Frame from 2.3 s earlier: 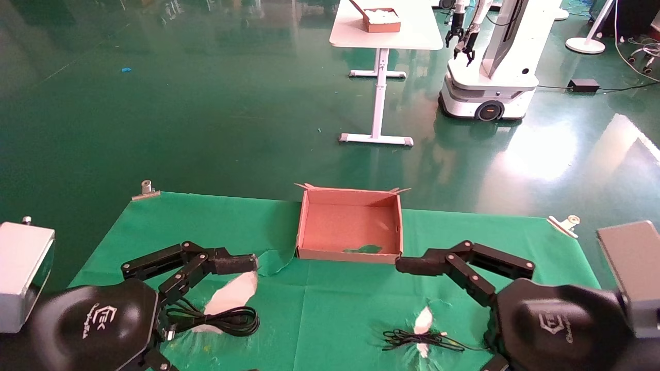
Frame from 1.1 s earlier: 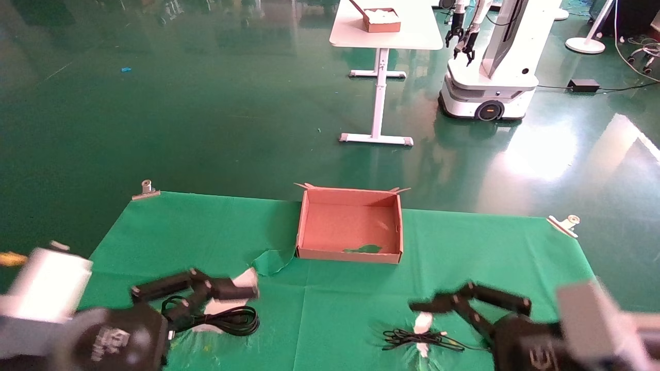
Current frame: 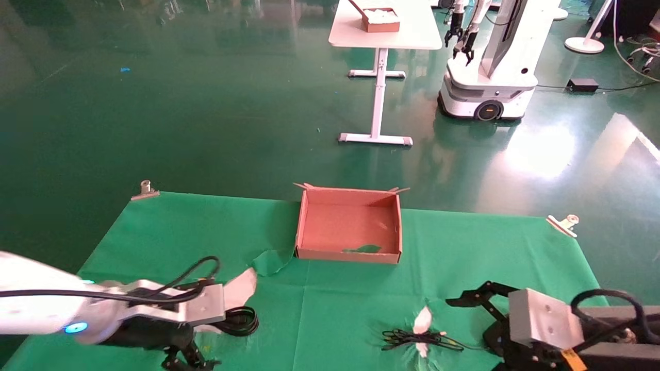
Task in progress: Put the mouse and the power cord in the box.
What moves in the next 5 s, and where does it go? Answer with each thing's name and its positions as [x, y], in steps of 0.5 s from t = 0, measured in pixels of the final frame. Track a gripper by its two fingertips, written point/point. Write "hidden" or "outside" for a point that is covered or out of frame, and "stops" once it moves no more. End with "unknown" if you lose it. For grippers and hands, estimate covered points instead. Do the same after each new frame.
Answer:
black coiled power cord: [210, 319] [210, 319] [210, 319] [210, 319] [210, 319] [211, 318] [211, 313] [211, 308] [210, 306] [241, 265] [305, 229]
black wired mouse: [507, 335] [507, 335] [507, 335] [507, 335] [507, 335] [507, 335] [507, 335] [507, 334] [507, 334] [506, 320] [504, 288]
robot's left gripper: [208, 348]/[211, 302] [205, 325]/[207, 285] [207, 322]/[209, 283] [208, 322]/[209, 283] [208, 322]/[209, 283] [208, 322]/[210, 284] [209, 318]/[211, 288] [211, 310]/[211, 296] [211, 306]/[212, 299] [238, 264]/[238, 257] [318, 216]/[317, 210]
robot's right gripper: outside/[457, 332] outside/[473, 328] outside/[478, 337] outside/[447, 322] [432, 356]/[428, 312] [431, 356]/[428, 314] [429, 351]/[427, 319] [427, 341]/[425, 328] [426, 337]/[425, 333] [430, 302]/[430, 299] [475, 236]/[476, 233]

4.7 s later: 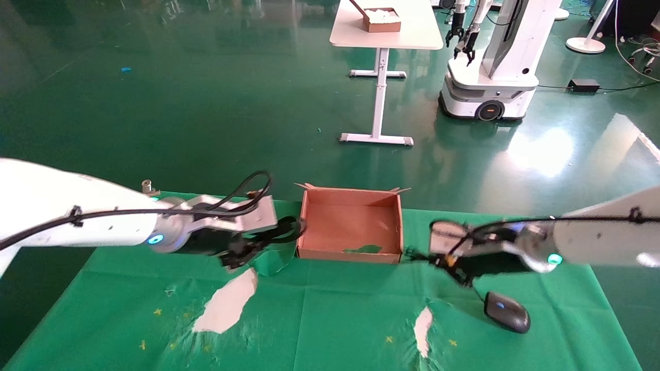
black coiled power cord: [262, 238] [333, 223] [361, 219] [369, 233] [378, 251] [379, 258] stops
black wired mouse: [505, 310] [504, 273] [510, 267] [501, 250] [481, 241] [436, 232] [358, 220] [357, 224] [356, 218] stops
robot's left gripper: [269, 240]/[268, 234] [339, 213]/[339, 207] [344, 219]/[344, 213] [344, 220]/[345, 211] [340, 226]/[342, 204] [283, 230]/[282, 199] [265, 236]/[263, 202] [264, 237]/[262, 202] [265, 237]/[262, 202] [264, 237]/[262, 202] [269, 264]/[264, 230]
robot's right gripper: [444, 269]/[444, 266] [494, 229]/[495, 226] [515, 224]/[516, 221] [509, 214]/[510, 211] [493, 209]/[494, 205] [424, 185]/[424, 182] [371, 192]/[371, 189] [386, 209]/[386, 205] [385, 211]/[386, 202] [374, 235]/[379, 210] [364, 257]/[377, 220]

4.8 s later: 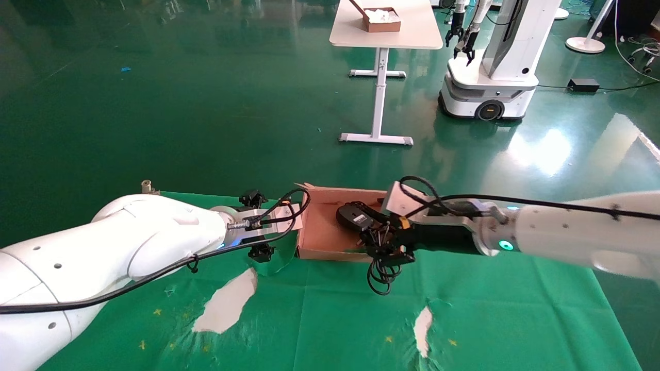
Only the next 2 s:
robot's left gripper: [266, 245]/[262, 211] [283, 301]/[273, 266] [308, 333]/[294, 295] [311, 333]/[298, 285] [264, 353]/[262, 269]
robot's right gripper: [367, 249]/[377, 217] [365, 268]/[380, 226] [380, 307]/[391, 248] outside/[409, 293] outside/[410, 298]

